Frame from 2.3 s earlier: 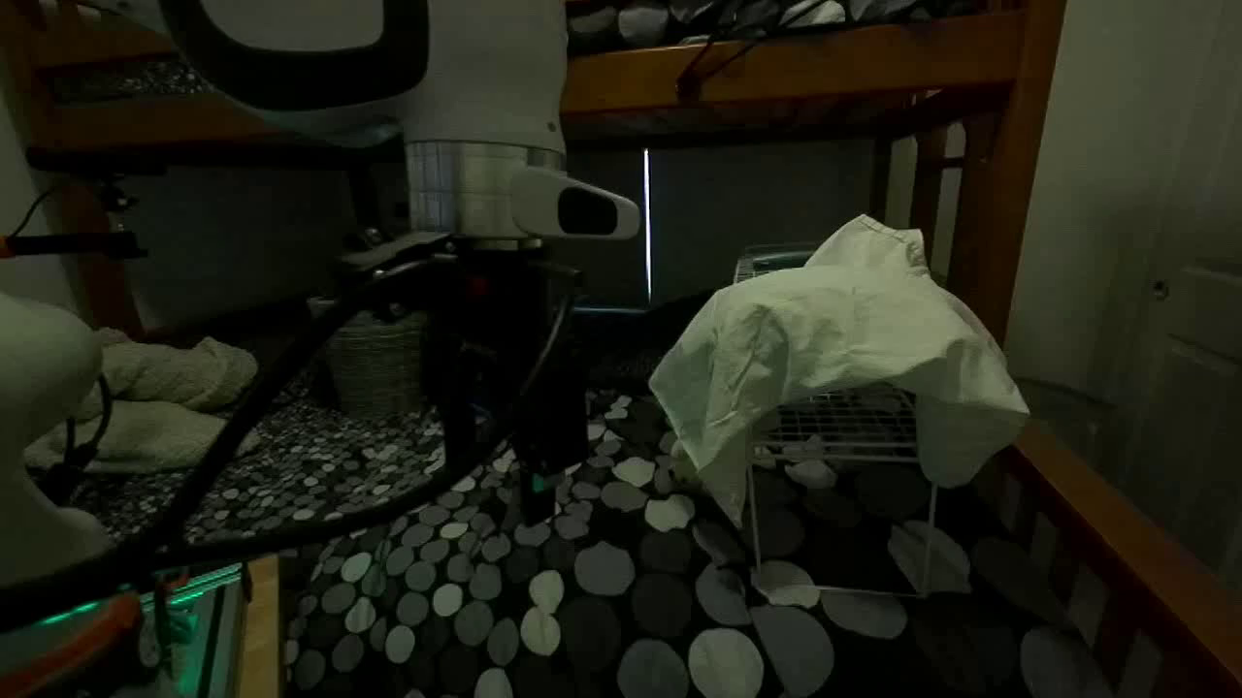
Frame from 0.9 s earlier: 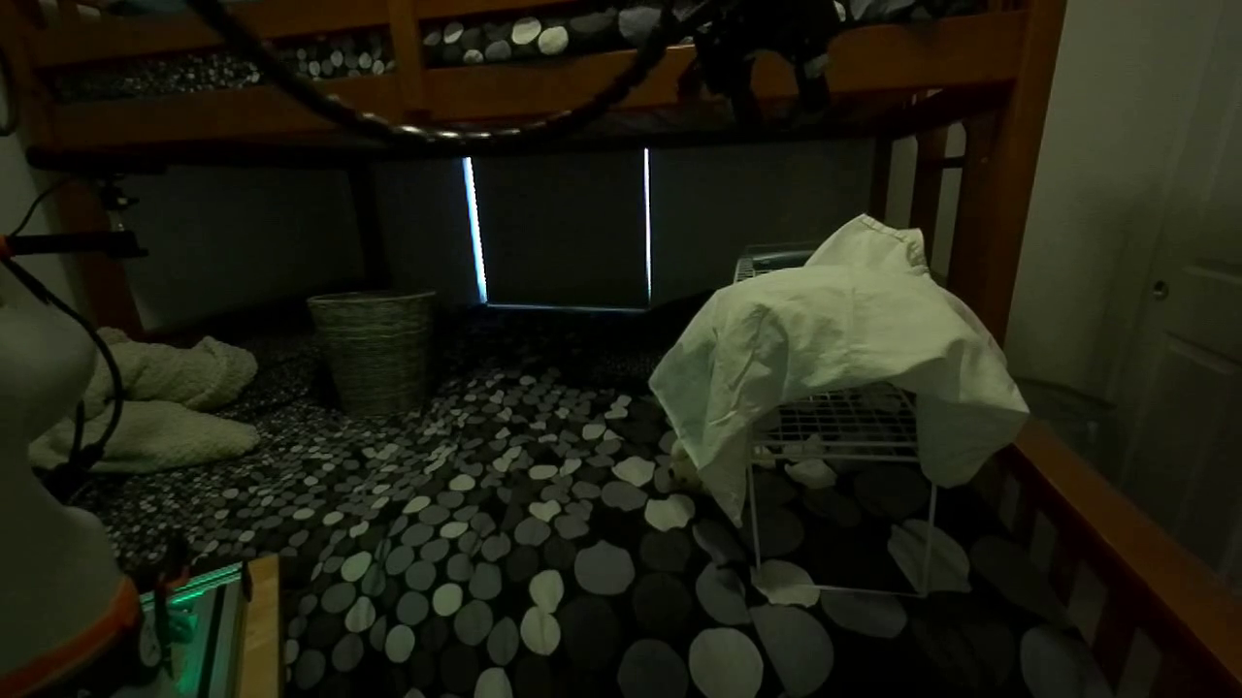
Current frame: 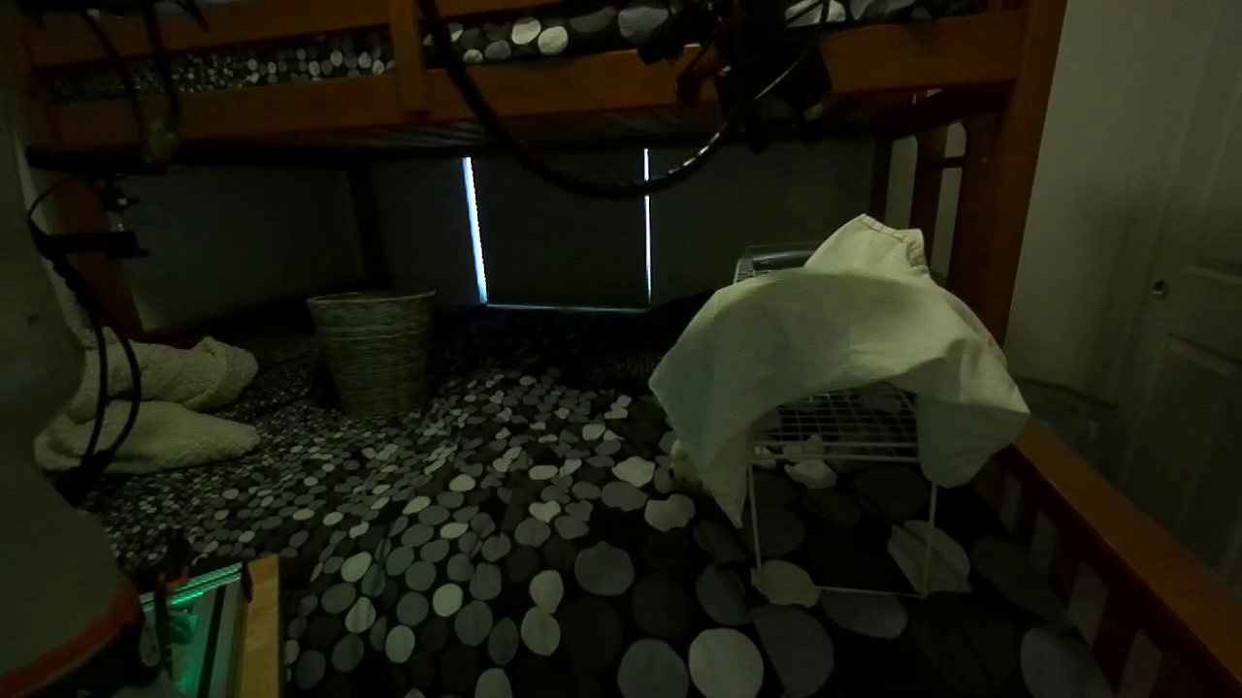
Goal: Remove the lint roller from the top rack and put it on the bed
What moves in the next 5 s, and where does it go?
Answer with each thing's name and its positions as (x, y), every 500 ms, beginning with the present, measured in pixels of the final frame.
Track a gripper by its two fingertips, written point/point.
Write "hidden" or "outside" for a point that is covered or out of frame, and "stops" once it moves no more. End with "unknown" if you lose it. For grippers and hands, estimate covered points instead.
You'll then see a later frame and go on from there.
lint roller: (811, 258) (811, 258) (811, 258) (811, 258) (811, 258) (816, 248) (821, 238) (811, 230) (775, 231) (779, 243) (781, 246)
gripper: (817, 140)/(766, 150) (804, 196)/(762, 201) (796, 209)/(761, 211) (768, 263)/(756, 258) (788, 267)/(784, 259) (802, 269)/(797, 260) (801, 254)/(797, 250) (780, 218)/(772, 216) (753, 224)/(742, 224) (753, 271)/(743, 271) (766, 281)/(736, 280)

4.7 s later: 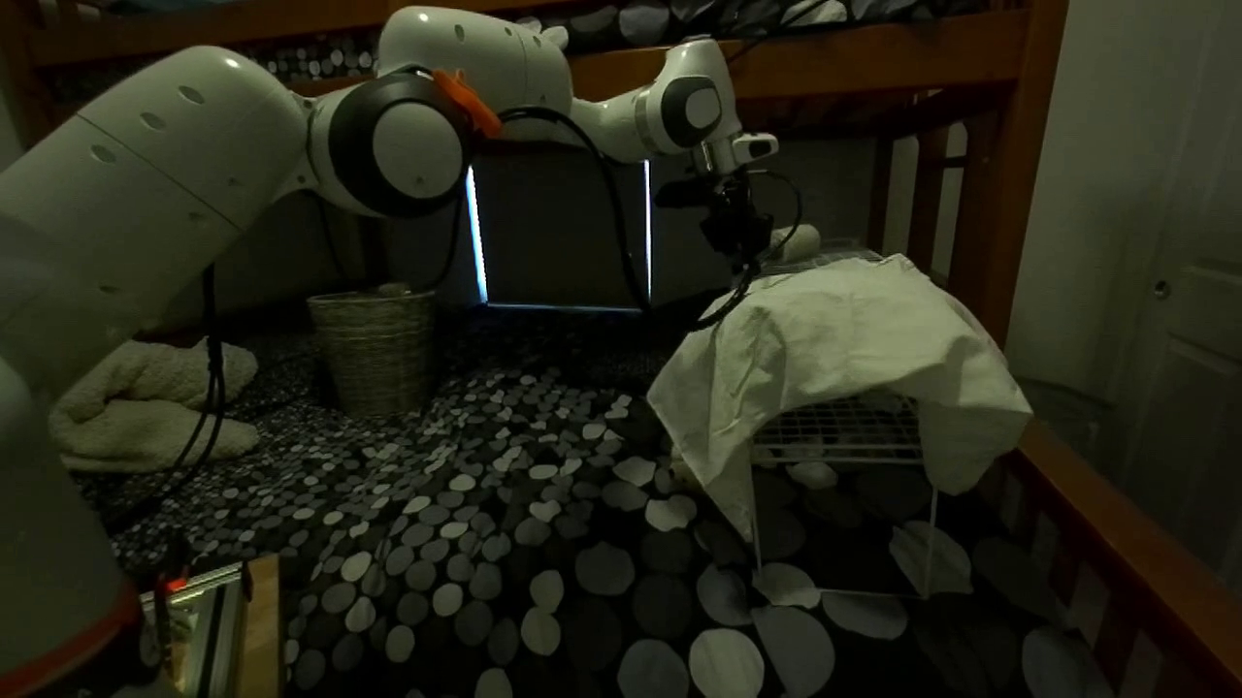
lint roller: (782, 244) (781, 246) (798, 246) (800, 229) (792, 213) (782, 183) (769, 165) (742, 171) (716, 178) (694, 202) (653, 258)
gripper: (757, 273)/(741, 272) (766, 282)/(735, 280) (765, 278)/(756, 277) (790, 253)/(786, 253) (757, 228)/(755, 229) (748, 197)/(746, 198) (743, 194)/(741, 195) (714, 184)/(713, 185) (704, 199)/(702, 200) (689, 220)/(687, 221) (638, 287)/(636, 287)

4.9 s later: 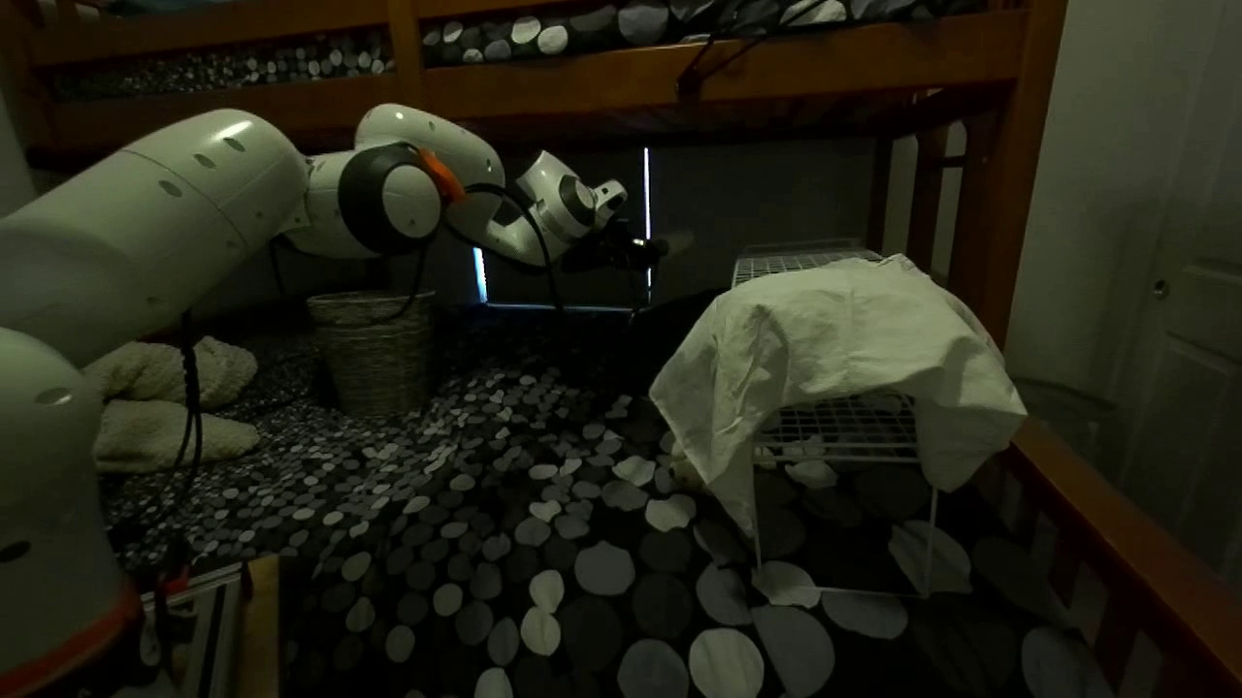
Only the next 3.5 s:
lint roller: (662, 246) (631, 292) (647, 316) (660, 364) (670, 421) (679, 434) stops
gripper: (651, 269)/(649, 270) (623, 311)/(621, 312) (640, 293)/(638, 294) (652, 292)/(638, 295) (617, 291)/(585, 297) (558, 346)/(523, 345) (568, 343)/(532, 342) (525, 389)/(489, 383)

